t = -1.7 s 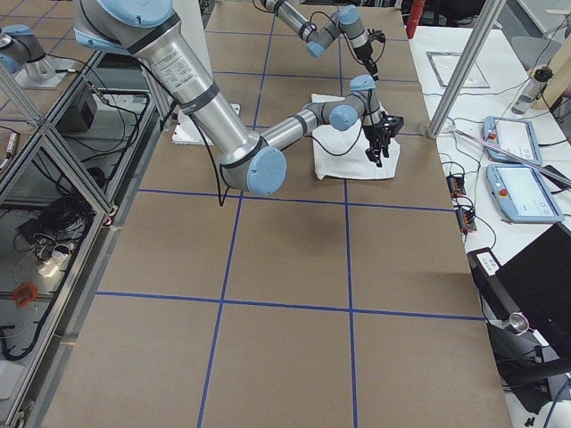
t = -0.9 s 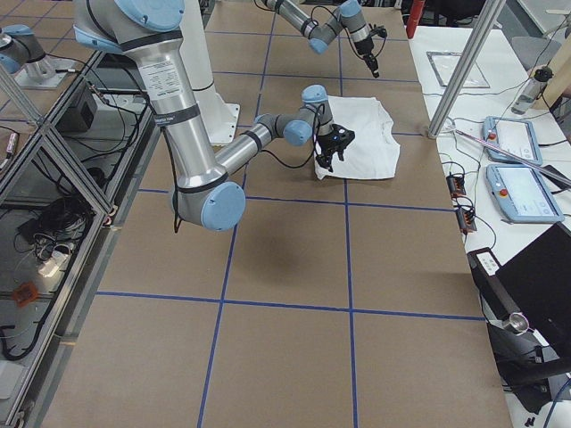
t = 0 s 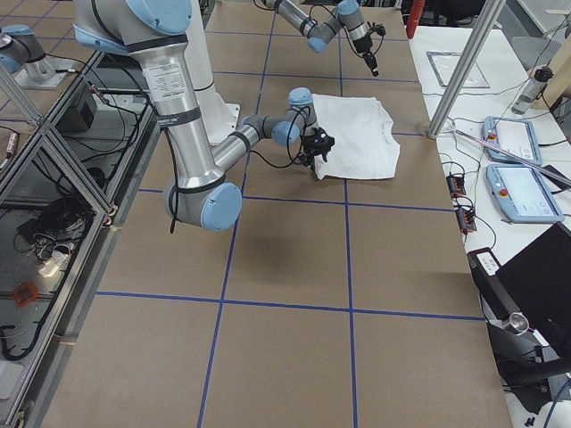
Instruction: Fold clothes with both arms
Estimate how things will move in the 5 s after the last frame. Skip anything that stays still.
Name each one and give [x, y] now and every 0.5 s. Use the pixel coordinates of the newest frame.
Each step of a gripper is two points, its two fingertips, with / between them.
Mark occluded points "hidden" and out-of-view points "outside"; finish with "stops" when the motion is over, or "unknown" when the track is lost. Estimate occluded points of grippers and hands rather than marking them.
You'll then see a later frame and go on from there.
white garment: [355, 137] [354, 137] [353, 137] [349, 138] [322, 144] [298, 148] [279, 150] stops
robot's left gripper: [375, 75]/[376, 76] [375, 75]/[377, 76] [375, 75]/[377, 76] [375, 75]/[376, 76] [363, 73]/[364, 74] [338, 79]/[340, 78] [316, 84]/[320, 84] [301, 90]/[307, 91] [292, 99]/[298, 101] [293, 105]/[298, 107] [298, 105]/[301, 107]
robot's right gripper: [325, 162]/[313, 170] [323, 168]/[312, 175] [318, 171]/[315, 173] [307, 165]/[307, 165] [268, 152]/[268, 152] [227, 143]/[227, 143] [222, 141]/[215, 144] [283, 131]/[266, 143] [322, 137]/[306, 152] [327, 140]/[312, 155] [330, 138]/[314, 153]

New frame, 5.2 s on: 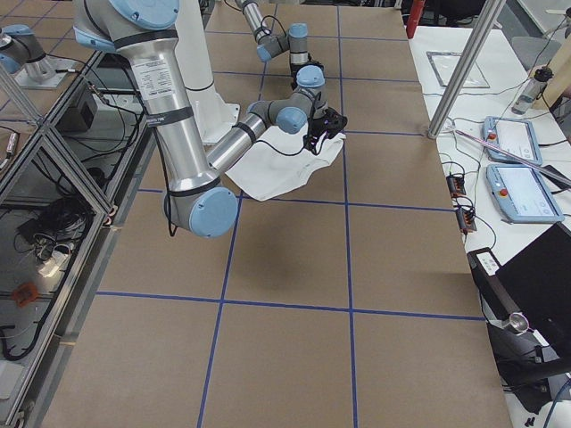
white garment: [278, 150] [287, 147] [305, 140] [329, 132] [332, 130] stops
robot's left gripper: [300, 106]/[301, 106] [308, 102]/[308, 103] [337, 96]/[337, 96] [372, 95]/[372, 95] [388, 98]/[388, 98] [371, 90]/[375, 91] [365, 86]/[368, 87] stops
robot's right gripper: [330, 137]/[315, 152] [332, 137]/[316, 152] [332, 139]/[317, 154] [333, 142]/[317, 156] [330, 141]/[315, 155] [315, 132]/[300, 146] [295, 132]/[281, 146] [288, 138]/[275, 151] [287, 142]/[277, 152] [286, 143]/[278, 152] [283, 147]/[282, 148]

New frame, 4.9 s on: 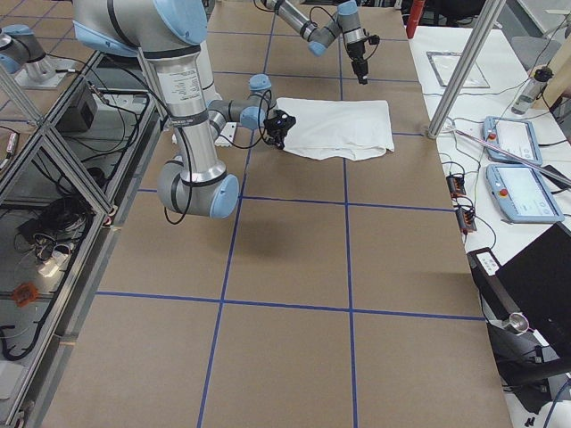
white garment: [335, 128] [335, 129] [335, 129] [333, 130] [331, 131] [329, 131] [329, 131] [329, 131] [329, 131] [324, 130] [315, 128]
robot's left gripper: [362, 84]/[365, 85] [361, 84]/[365, 84] [345, 78]/[349, 78] [321, 79]/[324, 78] [307, 89]/[311, 89] [294, 98]/[299, 99] [281, 102]/[287, 103] [275, 103]/[280, 105] [269, 103]/[274, 106] [271, 104]/[271, 104] [266, 97]/[266, 97]
robot's right gripper: [284, 146]/[281, 149] [283, 146]/[282, 146] [282, 142]/[281, 142] [279, 141]/[279, 142] [277, 142]/[276, 142] [276, 141]/[275, 142] [276, 141]/[275, 142] [276, 141]/[275, 141] [276, 140]/[275, 141] [276, 140]/[275, 140] [273, 135]/[273, 136]

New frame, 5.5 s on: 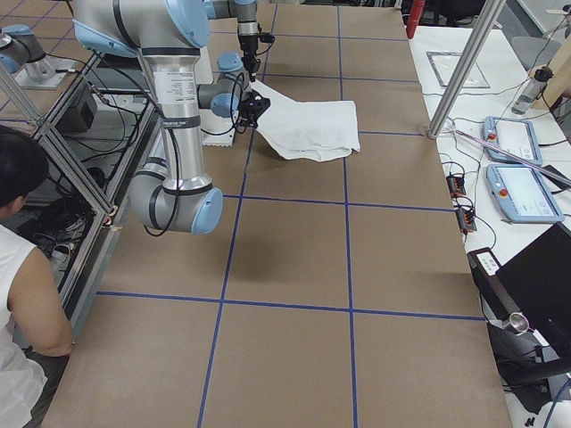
white garment: [307, 126] [312, 127] [317, 128] [323, 128] [328, 128] stops
robot's left gripper: [253, 83]/[254, 83] [264, 69]/[265, 69] [296, 74]/[296, 74] [321, 81]/[321, 81] [344, 89]/[345, 90] [358, 79]/[362, 83] [354, 63]/[356, 68] [354, 24]/[351, 31] outside outside outside
robot's right gripper: [257, 127]/[256, 128] [267, 117]/[267, 118] [297, 116]/[296, 117] [323, 125]/[323, 126] [346, 136]/[346, 137] [373, 138]/[369, 149] [378, 155]/[375, 173] [364, 179]/[365, 200] [330, 214]/[329, 239] [314, 227]/[312, 254] [308, 232]/[307, 260]

